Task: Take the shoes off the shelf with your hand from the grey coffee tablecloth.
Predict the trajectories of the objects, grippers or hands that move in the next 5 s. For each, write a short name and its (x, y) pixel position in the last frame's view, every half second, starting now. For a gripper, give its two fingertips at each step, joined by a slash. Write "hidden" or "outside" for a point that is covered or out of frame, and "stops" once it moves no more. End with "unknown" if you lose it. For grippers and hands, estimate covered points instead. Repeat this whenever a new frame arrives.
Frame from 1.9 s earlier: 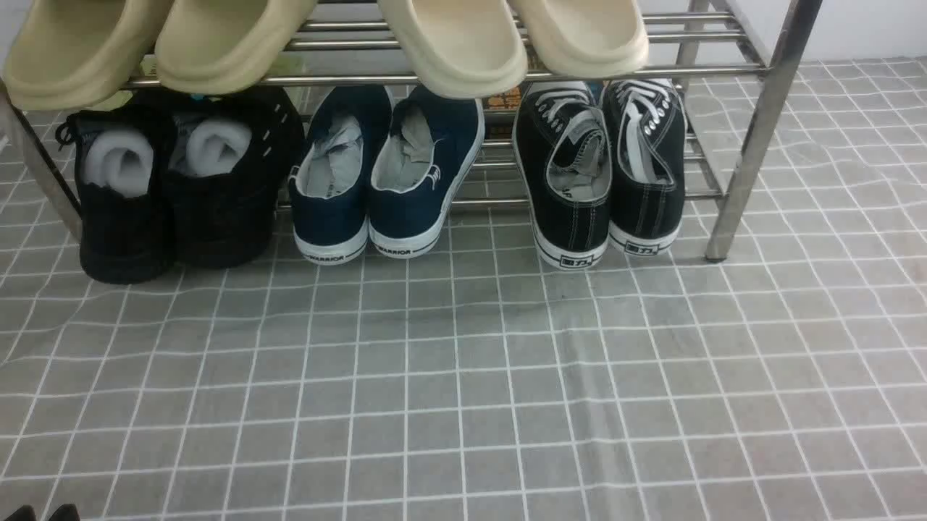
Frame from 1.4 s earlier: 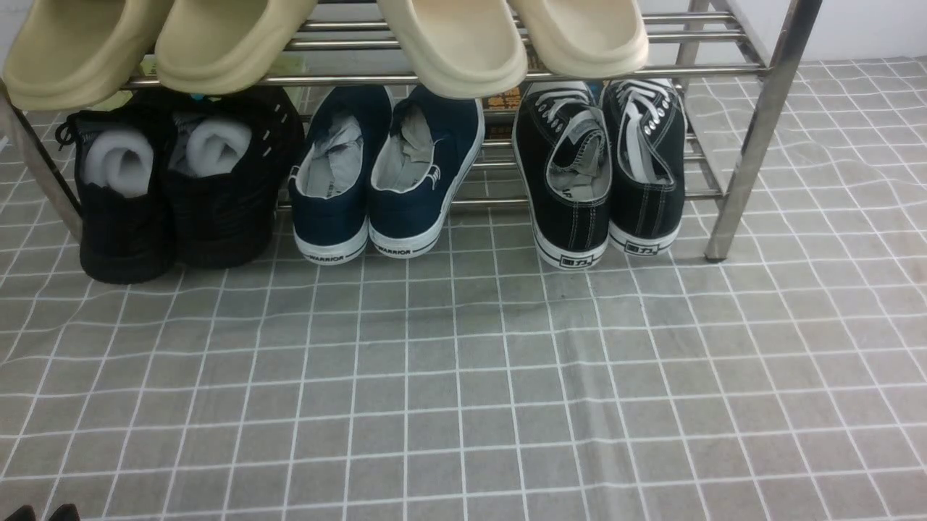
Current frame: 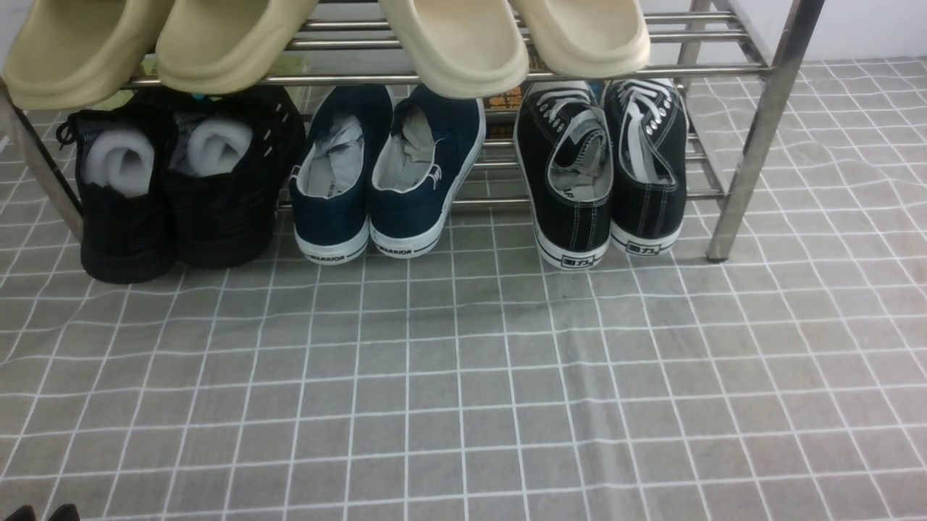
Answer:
black canvas sneaker with white laces: (563, 172) (563, 172) (563, 172) (563, 172) (565, 175) (574, 181) (608, 208) (603, 324) (572, 300) (550, 337) (546, 359)
robot's right gripper: outside outside (655, 276)/(666, 274) (540, 199)/(570, 181) (534, 219)/(563, 198) (564, 206)/(566, 204) (608, 230)/(610, 229) (595, 345)/(597, 342) (557, 340)/(560, 338) (524, 362)/(537, 353) (549, 254)/(604, 210)

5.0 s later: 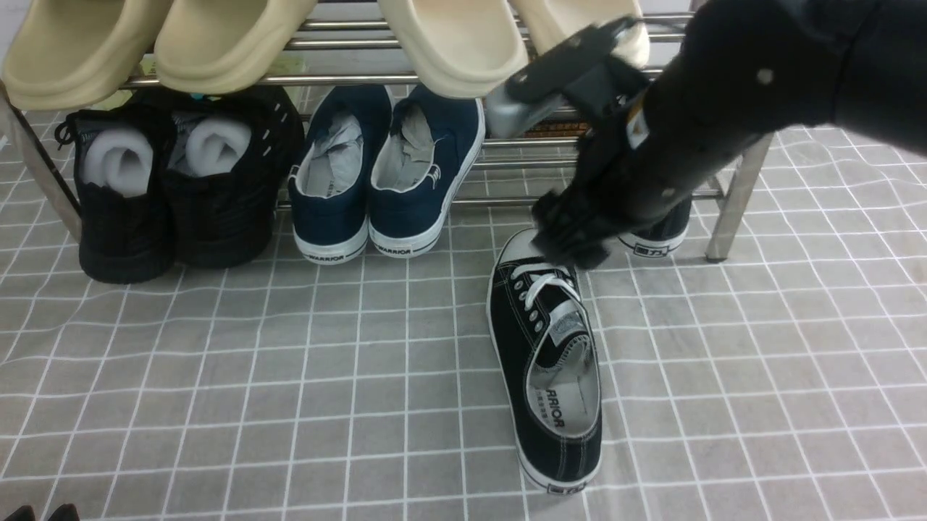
black canvas sneaker with white laces: (645, 164) (645, 164) (685, 201) (691, 254) (650, 316) (639, 334) stops
robot's right gripper: (549, 254)/(604, 210) (614, 187)/(664, 161) (639, 206)/(642, 205) (712, 314)/(714, 313) (650, 330)/(654, 326) (621, 353)/(650, 330) (797, 234)/(797, 234) (891, 331)/(892, 330) (895, 369)/(897, 368) (919, 389)/(923, 388) outside

